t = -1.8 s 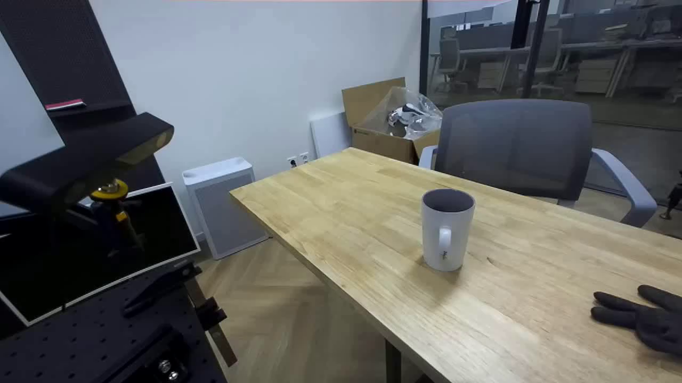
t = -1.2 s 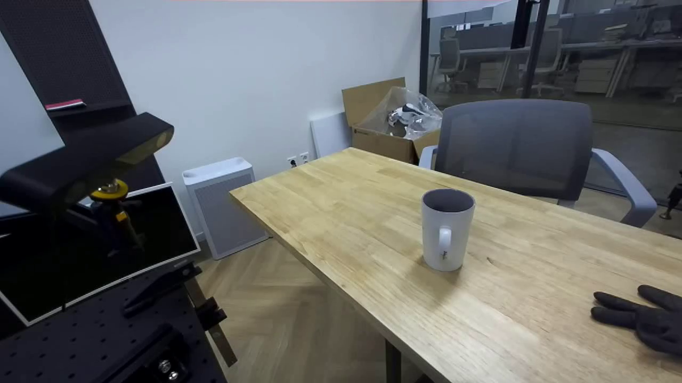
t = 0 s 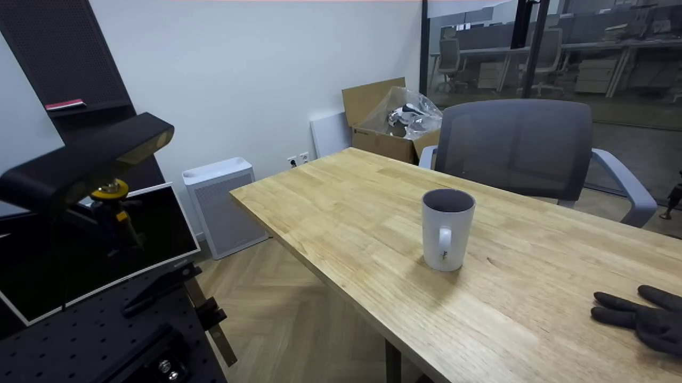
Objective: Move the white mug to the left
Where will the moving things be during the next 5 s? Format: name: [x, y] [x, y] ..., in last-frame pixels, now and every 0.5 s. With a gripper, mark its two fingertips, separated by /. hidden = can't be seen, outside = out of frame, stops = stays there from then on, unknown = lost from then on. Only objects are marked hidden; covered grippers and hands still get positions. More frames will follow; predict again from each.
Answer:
gripper: outside outside outside [428, 30]/[370, 24] [432, 37]/[373, 33] [432, 93]/[376, 88] [431, 129]/[379, 121] [447, 150]/[396, 141] [451, 169]/[401, 157] [452, 168]/[402, 157] [447, 181]/[398, 169]

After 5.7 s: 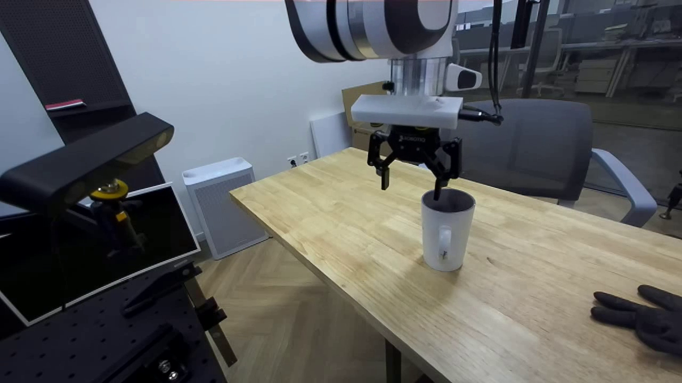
white mug: [448, 230] [448, 230] [447, 230] [440, 233] [427, 229] [427, 229] [425, 225] [426, 214] [426, 203] [412, 187] [384, 171]
gripper: [434, 197]/[386, 188] [425, 206]/[379, 195] [429, 219]/[382, 207] [420, 225]/[389, 217] [407, 219]/[400, 217] [408, 219]/[401, 217] [406, 212]/[399, 210] [405, 202]/[398, 200] [408, 190]/[401, 189] [397, 176]/[390, 175] [365, 158]/[359, 158]

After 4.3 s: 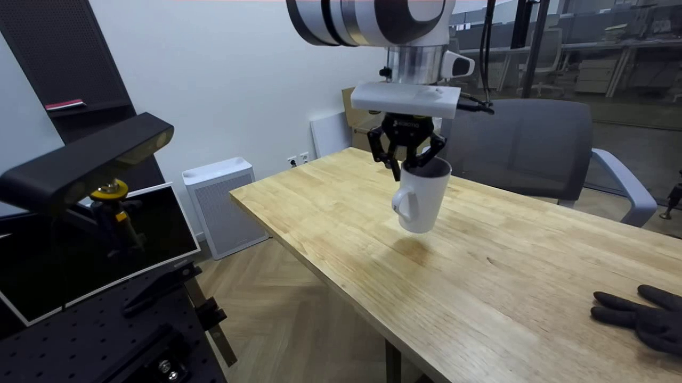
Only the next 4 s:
white mug: [422, 195] [392, 173] [368, 167] [372, 184] [372, 194] stops
gripper: [404, 183]/[397, 181] [375, 162]/[368, 162] [353, 160]/[347, 159] [357, 176]/[351, 176] [357, 189]/[351, 189] [366, 188]/[348, 189] [382, 178]/[346, 180] [392, 150]/[353, 153] [393, 140]/[353, 143]

